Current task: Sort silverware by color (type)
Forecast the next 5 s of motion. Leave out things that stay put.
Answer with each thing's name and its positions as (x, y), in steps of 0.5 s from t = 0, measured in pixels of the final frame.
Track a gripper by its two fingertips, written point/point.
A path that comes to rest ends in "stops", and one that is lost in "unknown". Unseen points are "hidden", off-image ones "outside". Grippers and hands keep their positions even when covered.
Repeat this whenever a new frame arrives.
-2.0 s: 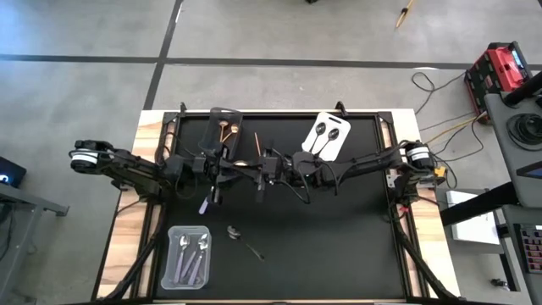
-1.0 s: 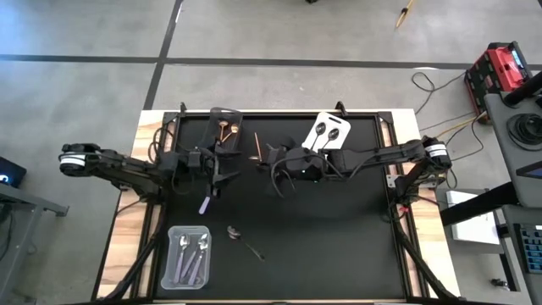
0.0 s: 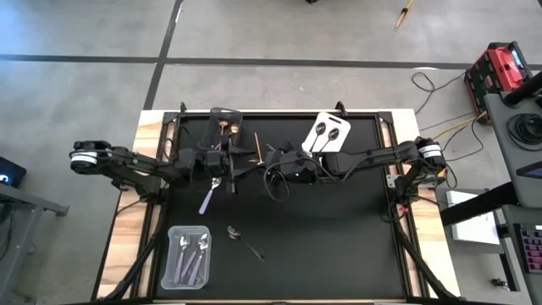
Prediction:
copper spoon: (253, 161) (253, 160) (251, 156) (238, 139) (223, 120) (219, 114) (221, 114) (224, 121) (221, 127) (221, 131) (221, 133)
left gripper: (257, 152)/(257, 168) (257, 158)/(257, 162) (254, 154)/(254, 156) (242, 134)/(242, 137) (228, 112)/(228, 115) (225, 104)/(225, 108) (227, 104)/(227, 108) (230, 114)/(229, 117) (228, 121)/(226, 124) (229, 125)/(225, 129) (230, 123)/(226, 130)
right gripper: (257, 164)/(257, 167) (257, 163)/(257, 167) (264, 158)/(264, 171) (270, 156)/(270, 172) (273, 156)/(273, 172) stops

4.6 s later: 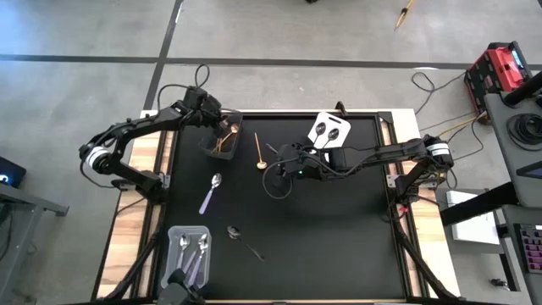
left gripper: (229, 126)/(225, 130) (231, 122)/(226, 130) (233, 118)/(227, 131) (234, 121)/(229, 136) (233, 130)/(231, 141) (228, 132)/(226, 140) (218, 136)/(218, 141) (216, 142)/(216, 147) (211, 143)/(211, 147) (207, 142)/(207, 147) (206, 142)/(206, 147)
right gripper: (275, 156)/(275, 172) (275, 156)/(275, 172) (275, 156)/(275, 172) (275, 156)/(275, 172) (272, 153)/(272, 170) (272, 149)/(271, 166) (275, 148)/(273, 166) (283, 147)/(278, 164) stops

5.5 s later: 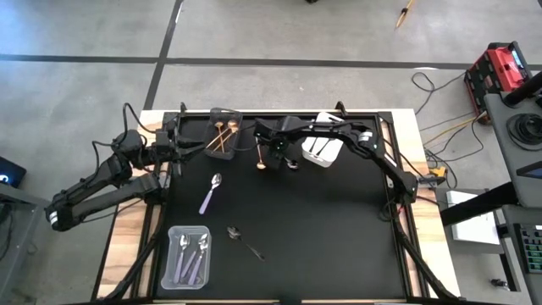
black spoon: (282, 157) (283, 155) (283, 154) (284, 153) (284, 153) (284, 153) (284, 154) (284, 157) (283, 163) (282, 173) (282, 174)
right gripper: (284, 150)/(277, 161) (283, 150)/(279, 158) (283, 150)/(279, 156) (282, 150)/(279, 154) (282, 149)/(279, 154) (281, 150)/(279, 154) (281, 151)/(279, 155) (281, 154)/(279, 158) (281, 160)/(278, 164) (280, 169)/(278, 173) (281, 171)/(278, 174)

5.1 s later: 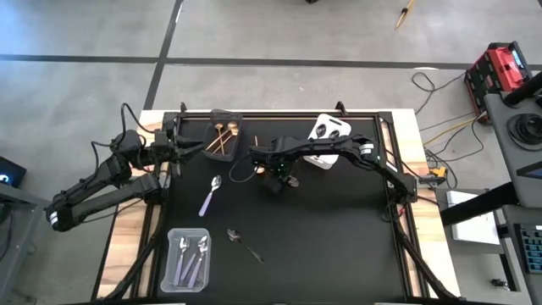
black spoon: (282, 174) (282, 174) (282, 174) (282, 174) (277, 168) (266, 169) (251, 177) (255, 204) (270, 210) (278, 209) (280, 209)
left gripper: (205, 142)/(205, 147) (205, 142)/(205, 147) (205, 142)/(205, 147) (205, 142)/(205, 147) (205, 142)/(205, 147) (205, 142)/(205, 147) (206, 142)/(206, 147) (210, 151)/(209, 156) (225, 157)/(222, 164) (248, 172)/(245, 179) (268, 185)/(261, 194)
right gripper: (281, 171)/(279, 175) (281, 171)/(279, 175) (282, 172)/(279, 175) (282, 173)/(279, 175) (277, 167)/(274, 169) (264, 167)/(262, 169) (248, 174)/(247, 176) (249, 197)/(248, 201) (261, 203)/(261, 206) (268, 201)/(268, 204) (273, 201)/(273, 205)

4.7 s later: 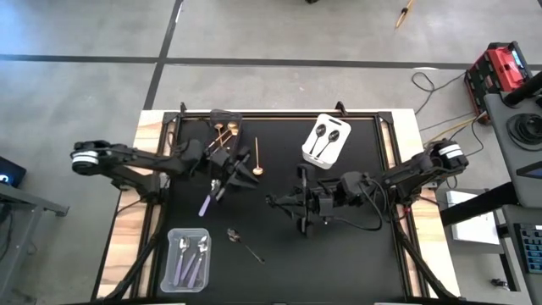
black spoon: (279, 208) (280, 209) (280, 209) (279, 209) (280, 208) (280, 205) (277, 198) (271, 188) (272, 184) (274, 180) (278, 182)
left gripper: (259, 181)/(256, 188) (274, 187)/(264, 198) (279, 191)/(268, 201) (278, 196)/(273, 201) (276, 198)/(274, 199) (275, 196)/(273, 197) (270, 190)/(268, 192) (263, 181)/(262, 184) (262, 177)/(261, 179) stops
right gripper: (270, 200)/(270, 203) (274, 202)/(274, 206) (275, 202)/(275, 206) (275, 202)/(275, 206) (276, 199)/(276, 207) (278, 192)/(277, 206) (285, 184)/(281, 202) (297, 176)/(290, 192) (290, 174)/(285, 190) (284, 172)/(280, 188) (279, 174)/(274, 188)

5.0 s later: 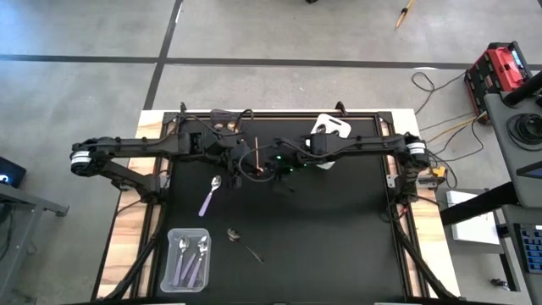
black spoon: (278, 182) (278, 180) (278, 179) (278, 176) (277, 173) (276, 170) (273, 164) (277, 153) (296, 136) (310, 134) (314, 140)
left gripper: (265, 174)/(263, 176) (265, 172)/(263, 175) (265, 171)/(263, 174) (265, 169)/(263, 172) (265, 163)/(260, 172) (258, 154)/(252, 170) (238, 144)/(235, 159) (226, 142)/(224, 154) stops
right gripper: (279, 174)/(274, 188) (280, 175)/(275, 186) (279, 176)/(277, 181) (279, 175)/(277, 178) (278, 172)/(276, 175) (277, 168)/(275, 172) (275, 162)/(273, 165) (279, 152)/(276, 153) (298, 134)/(295, 134) (312, 133)/(308, 132) (317, 138)/(313, 137)

